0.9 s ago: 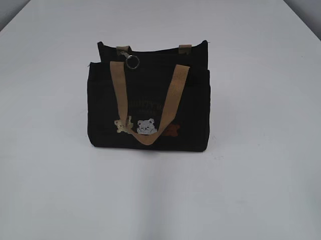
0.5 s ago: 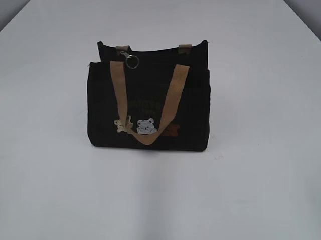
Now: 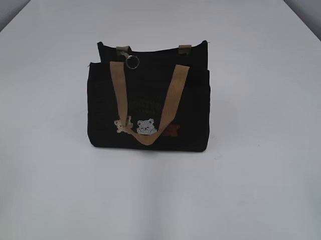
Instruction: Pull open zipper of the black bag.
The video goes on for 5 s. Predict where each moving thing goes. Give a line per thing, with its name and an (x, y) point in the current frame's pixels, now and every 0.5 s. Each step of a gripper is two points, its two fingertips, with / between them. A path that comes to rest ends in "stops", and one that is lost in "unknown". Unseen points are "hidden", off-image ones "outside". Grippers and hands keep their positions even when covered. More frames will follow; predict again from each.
black tote bag with tan straps: (149, 98) (149, 98) (149, 98) (150, 99) (150, 99) (150, 99) (155, 99) (159, 98) stops
robot's left gripper: outside (37, 48)/(50, 59) (86, 79)/(94, 90) (109, 93)/(110, 95) (110, 93)/(111, 94) (110, 93)/(111, 95) (113, 91)/(114, 93) (82, 112)/(92, 112) outside/(8, 82) outside outside
robot's right gripper: outside outside outside outside (173, 40)/(181, 24) (124, 60)/(126, 57) (229, 33)/(231, 32) (235, 77)/(258, 75) outside outside outside

